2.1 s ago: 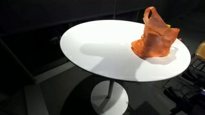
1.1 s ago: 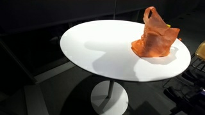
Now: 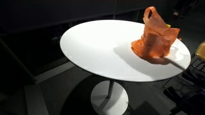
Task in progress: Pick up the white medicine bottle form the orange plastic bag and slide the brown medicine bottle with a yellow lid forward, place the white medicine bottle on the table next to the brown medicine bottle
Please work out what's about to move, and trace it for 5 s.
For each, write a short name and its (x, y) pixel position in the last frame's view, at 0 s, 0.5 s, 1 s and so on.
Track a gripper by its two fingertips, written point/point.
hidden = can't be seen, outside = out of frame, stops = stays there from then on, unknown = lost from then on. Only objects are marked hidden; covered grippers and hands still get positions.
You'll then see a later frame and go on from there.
orange plastic bag: (155, 37) (155, 37) (155, 37) (155, 37) (156, 37) (157, 37) (158, 37) stops
black robot gripper: (175, 16)/(185, 16) (171, 18)/(181, 19) (168, 22)/(177, 22) (164, 27)/(173, 28) (161, 33)/(170, 34) (160, 37)/(169, 39) (160, 41)/(169, 43) (161, 41)/(169, 43) (162, 41)/(169, 43) (164, 38)/(169, 40) (166, 35)/(170, 37)

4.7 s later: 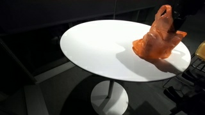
white medicine bottle: hidden hidden (168, 33) (173, 29) (182, 23) (191, 17) (187, 27) (183, 33) hidden hidden hidden
black robot gripper: (165, 38)/(169, 40) (167, 34)/(171, 35) (170, 27)/(174, 30) (177, 21)/(181, 23) (186, 14)/(190, 16) (195, 7)/(200, 9) (191, 19)/(196, 20) (186, 26)/(190, 27) (179, 28)/(185, 29) (172, 28)/(177, 29) (164, 28)/(170, 30)

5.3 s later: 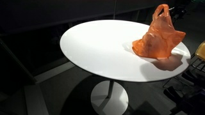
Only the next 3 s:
brown bottle with yellow lid: hidden (149, 32) (145, 31) stops
black robot gripper: (160, 28)/(166, 30) (153, 26)/(159, 28) (153, 23)/(159, 25) (163, 16)/(170, 17) (172, 9)/(182, 10) outside outside

